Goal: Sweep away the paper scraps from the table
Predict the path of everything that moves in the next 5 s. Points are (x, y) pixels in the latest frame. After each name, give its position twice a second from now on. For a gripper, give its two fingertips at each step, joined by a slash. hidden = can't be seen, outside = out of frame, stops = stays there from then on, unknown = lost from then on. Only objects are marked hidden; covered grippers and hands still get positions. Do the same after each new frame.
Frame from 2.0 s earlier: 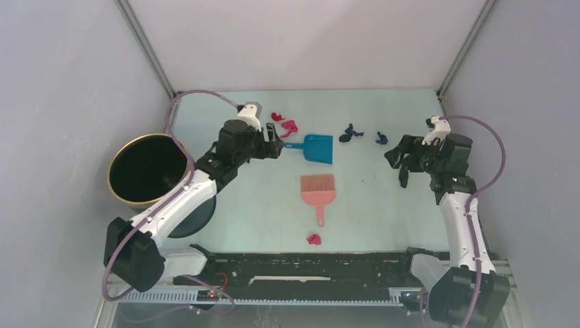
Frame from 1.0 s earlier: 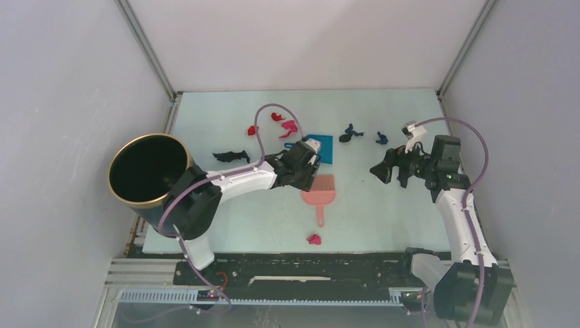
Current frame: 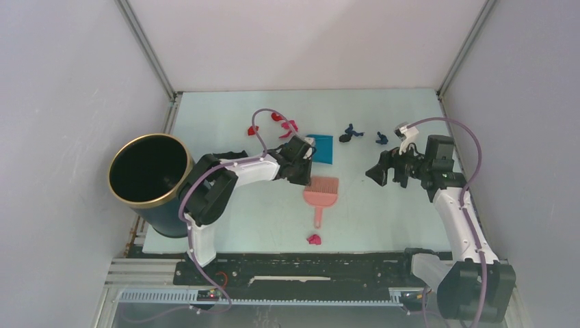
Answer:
pink hand brush: (321, 196) (325, 189) (314, 175) (310, 169) (314, 168) (325, 164) (336, 171) (339, 176) (337, 167) (326, 138) (327, 139)
robot's left gripper: (308, 184)/(310, 184) (317, 174)/(317, 174) (312, 160)/(312, 160) (307, 151)/(307, 151) (306, 148)/(306, 148) (305, 148)/(309, 141) (310, 140)/(321, 151) (332, 182)/(335, 188) (337, 180)/(337, 180) (325, 148)/(325, 148) (326, 150)/(326, 150)
robot's right gripper: (366, 172)/(384, 163) (363, 175)/(379, 165) (348, 179)/(365, 168) (317, 192)/(333, 175) (307, 172)/(320, 162) (341, 160)/(341, 160) (352, 171)/(352, 171) (350, 180)/(350, 180) (353, 181)/(354, 173) (357, 176)/(360, 170) (362, 166)/(362, 161)

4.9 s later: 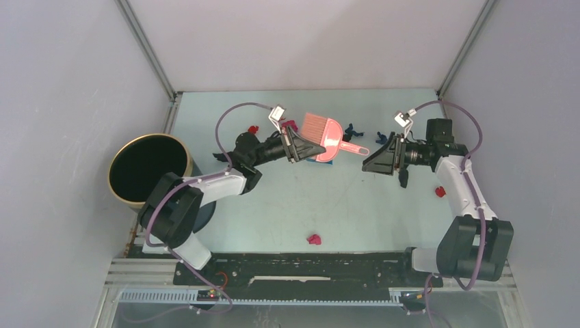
pink hand brush: (326, 139) (332, 145) (324, 170) (316, 197) (321, 205) (327, 205) (329, 202) (349, 179) (364, 166) stops
robot's left gripper: (325, 149)/(325, 149) (331, 157)/(331, 157) (322, 157)/(332, 162) (311, 162)/(319, 177) (323, 196)/(323, 196) (329, 193)/(329, 193) (330, 191)/(330, 191) (303, 161)/(318, 172) (304, 125)/(319, 137) (294, 128)/(310, 134) (296, 155)/(308, 160)
robot's right gripper: (362, 167)/(363, 162) (357, 161)/(357, 158) (359, 168)/(359, 168) (340, 198)/(340, 198) (346, 202)/(346, 202) (352, 193)/(355, 185) (355, 190)/(356, 187) (367, 175)/(367, 175) (382, 164)/(382, 164) stops

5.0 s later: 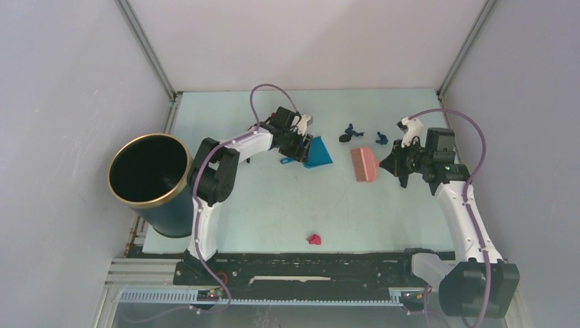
pink hand brush: (367, 165) (367, 165) (366, 165) (366, 165) (368, 157) (366, 143) (361, 157) (363, 156) (370, 155) (351, 192) (332, 234)
blue dustpan: (312, 154) (313, 175) (313, 178) (314, 178) (317, 182) (333, 195) (331, 198) (332, 198) (334, 196) (321, 179) (311, 164)
robot's left gripper: (296, 156)/(308, 162) (297, 175)/(309, 184) (287, 177)/(298, 189) (290, 182)/(296, 188) (297, 191)/(298, 193) (309, 198)/(316, 208) (305, 197)/(316, 211) (306, 207)/(315, 218) (311, 210)/(312, 211) (301, 191)/(302, 192) (291, 179)/(292, 180)
robot's right gripper: (383, 163)/(383, 163) (383, 163)/(383, 163) (383, 164)/(383, 164) (383, 164)/(383, 164) (386, 159)/(386, 159) (382, 154)/(383, 154) (380, 158)/(380, 158) (381, 157)/(381, 157) (384, 157)/(384, 157) (375, 185)/(376, 185) (350, 220)/(350, 220)

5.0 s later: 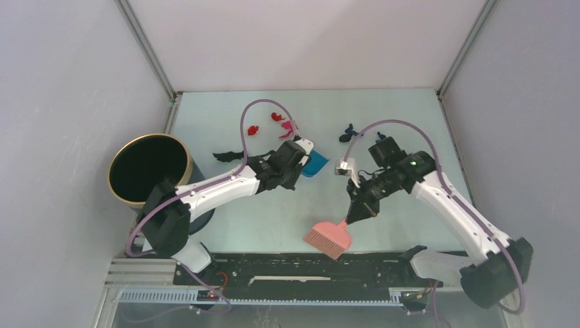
pink hand brush: (331, 237) (328, 226) (363, 186) (382, 181) (407, 184) (428, 189) (427, 193) (397, 175) (400, 166) (428, 149) (401, 159)
blue dustpan: (310, 163) (308, 159) (311, 161) (321, 173) (339, 198) (350, 234) (354, 223) (357, 219) (362, 214) (348, 205) (329, 199)
long black paper scrap: hidden (404, 170) (404, 170) (404, 170) (404, 170) (404, 170) (404, 170) (404, 170) (404, 170) (404, 170) (393, 174)
robot's left gripper: (291, 178)/(292, 179) (290, 173)/(291, 174) (293, 175)/(294, 176) (299, 179)/(300, 180) (319, 205)/(320, 206) (326, 238)/(326, 239) (331, 223)/(334, 227) (328, 226)/(333, 238) (331, 228)/(332, 229) (320, 217)/(321, 218) (303, 213)/(304, 214)
robot's right gripper: (347, 220)/(347, 220) (343, 205)/(343, 205) (379, 174)/(380, 174) (402, 176)/(402, 176) (426, 180)/(426, 180) (443, 184)/(443, 184) (444, 190)/(444, 190) (421, 178)/(421, 178) (409, 166)/(409, 166) (438, 144)/(438, 144) (408, 154)/(408, 154)

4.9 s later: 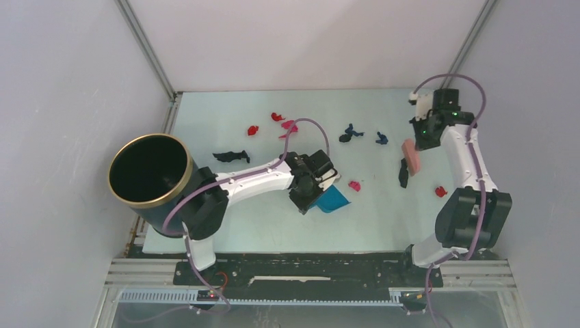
pink hand brush: (412, 156) (369, 170) (358, 172) (406, 119) (387, 134) (353, 172) (365, 178) (421, 186) (417, 194) (390, 198) (389, 186)
blue dustpan: (328, 198) (334, 200) (338, 197) (338, 196) (334, 191) (333, 190) (336, 194) (350, 205) (354, 218) (355, 223) (356, 218)
pink paper scrap: (354, 186) (353, 186) (332, 196) (332, 194) (328, 190) (326, 189) (328, 193) (339, 204) (343, 215) stops
long black paper scrap: (404, 170) (360, 186) (338, 196) (339, 194) (335, 189) (333, 188) (334, 192) (347, 203) (352, 216) stops
small dark blue paper scrap: (382, 139) (382, 139) (382, 139) (382, 139) (380, 140) (342, 183) (339, 192) (353, 204) (358, 217) (359, 223) (359, 218)
robot's left gripper: (303, 211)/(304, 212) (309, 214)/(310, 214) (312, 211)/(313, 212) (313, 210)/(314, 211) (310, 206)/(311, 206) (309, 206)/(310, 207) (312, 206)/(313, 207) (320, 213)/(321, 214) (326, 229)/(327, 230) stops
robot's right gripper: (419, 148)/(419, 148) (378, 162)/(378, 161) (371, 163)/(371, 163) (416, 112)/(416, 112) (389, 130)/(389, 130) (359, 163)/(359, 163) (373, 162)/(373, 162) (435, 173)/(436, 173) (433, 192)/(433, 192) (396, 190)/(396, 190) (408, 178)/(408, 178)

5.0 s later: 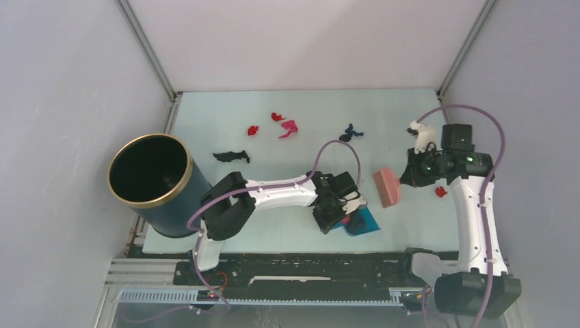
pink hand brush: (389, 187) (385, 179) (373, 181) (368, 184) (367, 185) (367, 186) (367, 187) (367, 187) (366, 188) (362, 188) (323, 174)
blue dustpan: (357, 220) (342, 178) (296, 146) (231, 128) (184, 122) (166, 121) (156, 122) (159, 124) (128, 103) (193, 101) (218, 116)
pink paper scrap: (345, 218) hidden hidden (211, 137) (185, 139) hidden (166, 137) hidden hidden hidden hidden
long black paper scrap: (353, 218) (337, 178) (291, 152) (232, 137) (180, 131) (162, 135) (158, 143) hidden hidden hidden hidden
small dark blue paper scrap: (360, 220) (343, 177) (297, 148) (238, 129) (193, 125) (171, 127) (157, 130) hidden hidden hidden hidden
robot's left gripper: (325, 230)/(326, 231) (314, 194)/(315, 195) (278, 178)/(279, 179) (231, 170)/(233, 170) (202, 159)/(203, 158) (202, 146)/(203, 145) (194, 134)/(194, 133) (192, 129)/(191, 129) (178, 118)/(178, 117) (215, 130)/(216, 129) (239, 164)/(240, 164)
robot's right gripper: (404, 180)/(404, 180) (408, 170)/(408, 170) (390, 176)/(390, 176) (383, 179)/(383, 179) (383, 179)/(383, 179) (383, 179)/(383, 179) (383, 180)/(383, 180) (383, 181)/(383, 181) (382, 181)/(383, 181) (381, 182)/(381, 182) (346, 171)/(346, 170)

